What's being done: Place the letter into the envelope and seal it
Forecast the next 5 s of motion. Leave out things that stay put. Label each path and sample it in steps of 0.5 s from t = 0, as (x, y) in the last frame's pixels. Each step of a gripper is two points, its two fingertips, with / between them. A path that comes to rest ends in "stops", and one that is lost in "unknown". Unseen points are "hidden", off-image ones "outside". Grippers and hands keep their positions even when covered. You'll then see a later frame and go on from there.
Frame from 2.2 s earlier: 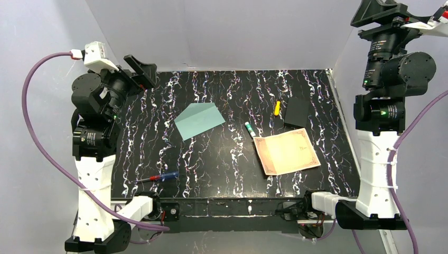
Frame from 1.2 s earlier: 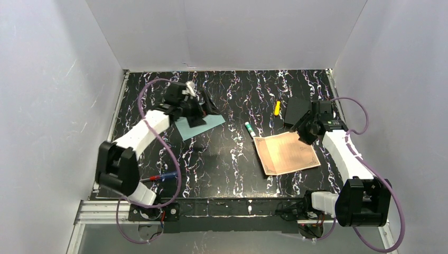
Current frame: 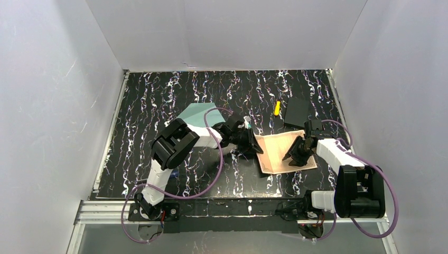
tan paper letter: (286, 152) (273, 144) (260, 136) (247, 137) (245, 142) (240, 124) (231, 87) (225, 69) (221, 70) (217, 76) (214, 92)
robot's left gripper: (262, 153)/(263, 152) (264, 130)/(264, 130) (247, 119)/(247, 119) (234, 133)/(234, 133) (226, 139)/(226, 139) (215, 119)/(221, 128) (187, 77)/(198, 72) (204, 76)/(205, 68) (206, 71)/(206, 71) (206, 72)/(206, 72) (206, 79)/(206, 79)
robot's right gripper: (283, 159)/(290, 164) (282, 109)/(291, 117) (270, 88)/(278, 84) (250, 118)/(255, 106) (239, 131)/(238, 125) (235, 122)/(235, 122) (234, 68)/(234, 68) (242, 43)/(242, 43) (240, 47)/(240, 47) (233, 63)/(233, 63) (233, 89)/(237, 80)

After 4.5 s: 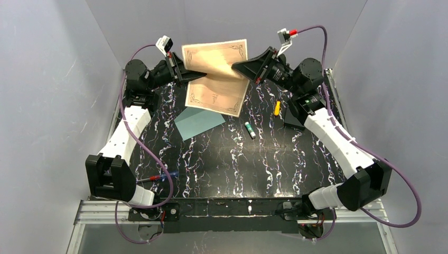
tan paper letter: (216, 77) (214, 93) (212, 105) (211, 115) (207, 124) (204, 129) (206, 121) (211, 107) (223, 85) (211, 102) (203, 116)
robot's left gripper: (206, 72)/(206, 72) (206, 80)/(206, 80) (203, 94)/(203, 94) (201, 98)/(201, 98) (200, 106)/(200, 106) (199, 109)/(199, 109) (199, 110)/(199, 110) (187, 95)/(188, 99) (178, 89)/(183, 88) (168, 74)/(179, 79) (149, 96)/(164, 86)
robot's right gripper: (233, 65)/(233, 64) (234, 90)/(237, 80) (237, 77)/(238, 68) (226, 81)/(232, 75) (211, 115)/(213, 112) (210, 115)/(211, 112) (212, 117)/(212, 117) (222, 101)/(222, 101) (237, 82)/(237, 82) (214, 101)/(214, 101) (212, 108)/(212, 108)

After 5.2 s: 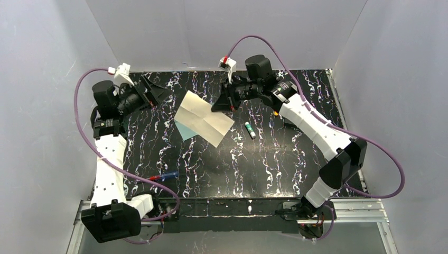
tan paper letter: (204, 119) (204, 134) (209, 138) (207, 134) (206, 130) (208, 125) (210, 123) (214, 110) (217, 83) (210, 79) (206, 78)
robot's left gripper: (161, 96)/(172, 90) (191, 110)/(197, 114) (196, 117)/(196, 118) (196, 118)/(196, 119) (196, 116)/(196, 116) (197, 109)/(197, 109) (199, 109)/(199, 109) (191, 92)/(200, 96) (184, 81)/(193, 74) (195, 73)/(196, 65) (200, 80)/(201, 72)
robot's right gripper: (211, 110)/(211, 110) (211, 121)/(211, 121) (215, 125)/(215, 125) (213, 124)/(213, 124) (216, 125)/(216, 123) (224, 127)/(225, 123) (208, 117)/(209, 114) (208, 106)/(208, 106) (217, 75)/(217, 75) (209, 70)/(209, 70) (204, 70)/(204, 70)

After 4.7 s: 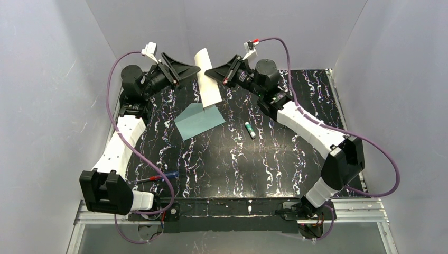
tan paper letter: (208, 78) (204, 77) (202, 78) (201, 82) (201, 87) (200, 90) (200, 88) (200, 84) (199, 82) (206, 83) (223, 93)
robot's left gripper: (198, 75)/(199, 68) (200, 80)/(201, 73) (201, 79)/(202, 75) (203, 82)/(203, 81) (201, 86)/(201, 86) (200, 92)/(200, 92) (200, 96)/(200, 96) (200, 106)/(200, 106) (201, 101)/(201, 101) (201, 100)/(201, 99) (186, 121)/(195, 115)
robot's right gripper: (206, 71)/(206, 71) (204, 68)/(204, 68) (202, 73)/(202, 73) (203, 76)/(203, 76) (207, 74)/(212, 78) (199, 73)/(201, 76) (200, 67)/(200, 67) (200, 63)/(202, 64) (199, 77)/(200, 78) (200, 79)/(200, 79) (229, 92)/(229, 92)

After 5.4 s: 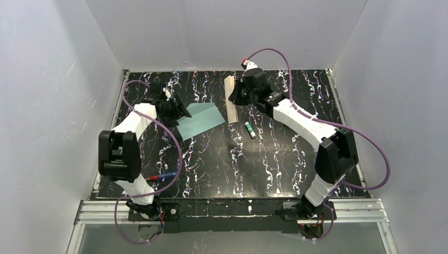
tan paper letter: (231, 100) (232, 100) (233, 98) (231, 97) (229, 97) (228, 98) (228, 104) (233, 116) (229, 103) (227, 115) (233, 117)
teal envelope: (199, 120) (199, 120) (200, 122) (205, 126) (210, 131) (211, 132) (212, 134) (210, 138) (211, 138) (212, 138) (214, 142)
robot's left gripper: (181, 124)/(191, 116) (190, 103)/(197, 97) (195, 102)/(201, 97) (208, 112)/(213, 109) (200, 110)/(209, 106) (201, 140)/(204, 139) (197, 153)/(200, 152) (191, 153)/(193, 152) (189, 149)/(191, 148) (190, 141)/(192, 141) (193, 136)/(195, 135)
robot's right gripper: (230, 98)/(230, 98) (231, 98)/(231, 98) (233, 97)/(233, 97) (232, 99)/(232, 99) (229, 97)/(229, 97) (227, 91)/(227, 91) (230, 106)/(230, 106) (231, 116)/(231, 116) (228, 100)/(228, 100) (225, 115)/(225, 115) (233, 114)/(233, 114)

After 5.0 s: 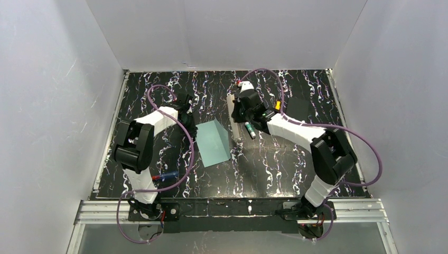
tan paper letter: (234, 116) (222, 120) (226, 129) (227, 131) (223, 130) (218, 129) (216, 127) (216, 135) stops
teal envelope: (214, 142) (214, 142) (213, 143) (208, 149) (207, 149) (208, 149) stops
robot's left gripper: (194, 136)/(196, 135) (196, 144)/(202, 141) (203, 150)/(205, 149) (195, 158)/(202, 154) (189, 156)/(201, 148) (184, 164)/(195, 157) (188, 160)/(196, 154) (193, 160)/(200, 153) stops
robot's right gripper: (233, 115)/(233, 115) (218, 120)/(218, 120) (225, 125)/(225, 125) (228, 131)/(228, 131) (225, 126)/(225, 126) (216, 123)/(216, 123) (215, 126)/(215, 126) (215, 133)/(215, 133) stops

